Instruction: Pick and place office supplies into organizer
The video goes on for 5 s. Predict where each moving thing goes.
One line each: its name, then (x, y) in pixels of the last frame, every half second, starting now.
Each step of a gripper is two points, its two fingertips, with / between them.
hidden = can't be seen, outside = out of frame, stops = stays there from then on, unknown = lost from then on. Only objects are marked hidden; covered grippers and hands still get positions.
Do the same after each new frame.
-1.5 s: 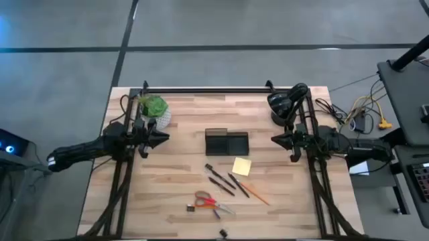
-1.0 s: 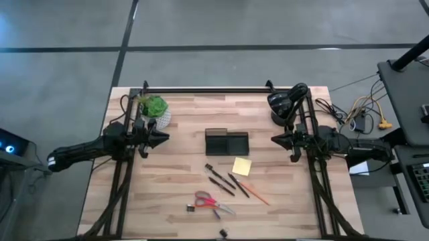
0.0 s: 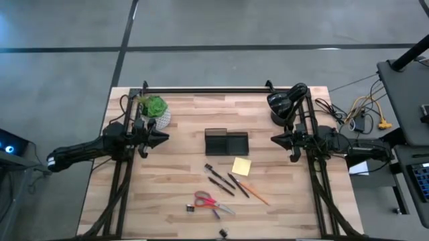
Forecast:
robot's right gripper: (270, 139)/(270, 139) (270, 139)/(270, 139) (276, 129)/(276, 129) (275, 133)/(275, 132) (257, 163)/(258, 162) (247, 193)/(247, 193) (228, 222)/(230, 221) (221, 232)/(226, 226) (224, 232)/(230, 226) (223, 235)/(228, 229) (221, 237)/(226, 231)

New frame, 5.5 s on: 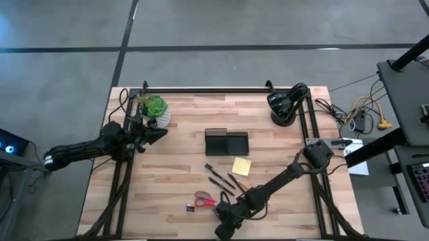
robot's right gripper: (224, 236)/(226, 233) (221, 230)/(222, 229) (222, 231)/(222, 230) (222, 231)/(225, 227) (226, 235)/(229, 231) (226, 233)/(227, 231) (225, 230)/(225, 230) (222, 184)/(222, 184) (213, 155)/(214, 155) (211, 151)/(211, 151) (211, 146)/(211, 146)

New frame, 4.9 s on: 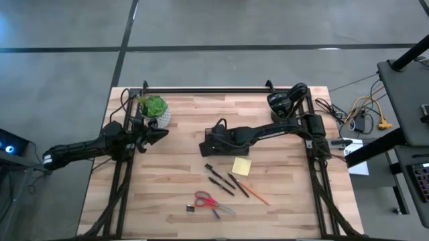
robot's right gripper: (211, 146)/(211, 146) (211, 143)/(213, 142) (208, 166)/(210, 163) (208, 169)/(209, 166) (208, 171)/(209, 168) (206, 174)/(207, 167) (206, 172)/(208, 165) (206, 173)/(208, 166) (205, 171)/(207, 164) (207, 167)/(208, 164) (204, 162)/(204, 162)

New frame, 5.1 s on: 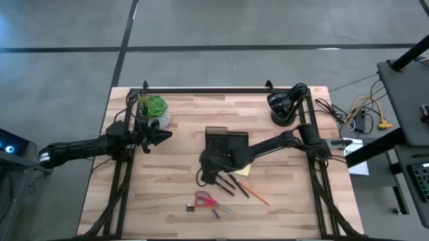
robot's left gripper: (173, 134)/(172, 135) (173, 134)/(172, 136) (173, 134)/(172, 135) (173, 134)/(172, 136) (173, 134)/(172, 135) (162, 126)/(161, 127) (149, 123)/(147, 124) (172, 161)/(170, 162) (177, 188)/(177, 190) (186, 206)/(185, 208) (191, 214)/(190, 219)
robot's right gripper: (205, 160)/(205, 160) (218, 147)/(219, 147) (218, 143)/(218, 143) (216, 145)/(218, 143) (207, 170)/(210, 163) (212, 193)/(215, 188) (229, 223)/(232, 218) (249, 239)/(252, 234) (248, 234)/(251, 229) (251, 233)/(254, 228) (259, 233)/(261, 227)

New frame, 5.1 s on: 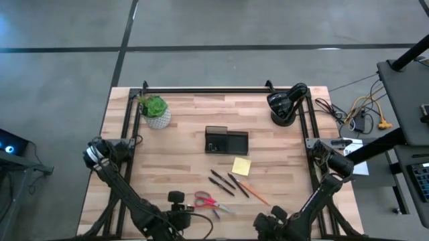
black binder clip: (190, 209) (190, 209) (190, 209) (190, 210) (195, 195) (208, 157) (213, 146) hidden hidden hidden (222, 148)
robot's left gripper: (191, 214)/(191, 220) (190, 214)/(189, 220) (191, 209)/(191, 216) (191, 214)/(191, 214) (192, 200)/(192, 200) (208, 153)/(208, 153) (210, 142)/(210, 142) (219, 144)/(219, 144) (221, 142)/(222, 144) (214, 176)/(210, 182) (214, 206)/(209, 212)
robot's right gripper: (259, 233)/(262, 227) (259, 231)/(262, 226) (259, 231)/(262, 226) (259, 231)/(262, 225) (256, 224)/(260, 219) (256, 204)/(261, 201) (251, 194)/(256, 192) (251, 194)/(256, 192) (251, 194)/(256, 192) (252, 195)/(257, 192) (254, 202)/(259, 198)

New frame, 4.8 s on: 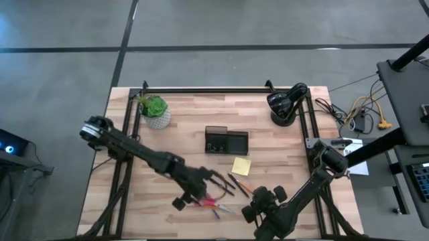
robot's left gripper: (207, 199)/(202, 204) (218, 212)/(213, 217) (219, 211)/(215, 217) (219, 211)/(216, 215) (216, 210)/(216, 211) (220, 150)/(220, 150) (214, 144)/(214, 144) (213, 142)/(213, 147) (215, 143)/(216, 149) (216, 146)/(216, 148) (209, 144)/(209, 145)
robot's right gripper: (253, 198)/(258, 194) (256, 209)/(261, 205) (259, 213)/(263, 209) (259, 212)/(264, 208) (259, 212)/(264, 208) (261, 207)/(266, 204) (260, 204)/(265, 201) (259, 201)/(265, 198) stops

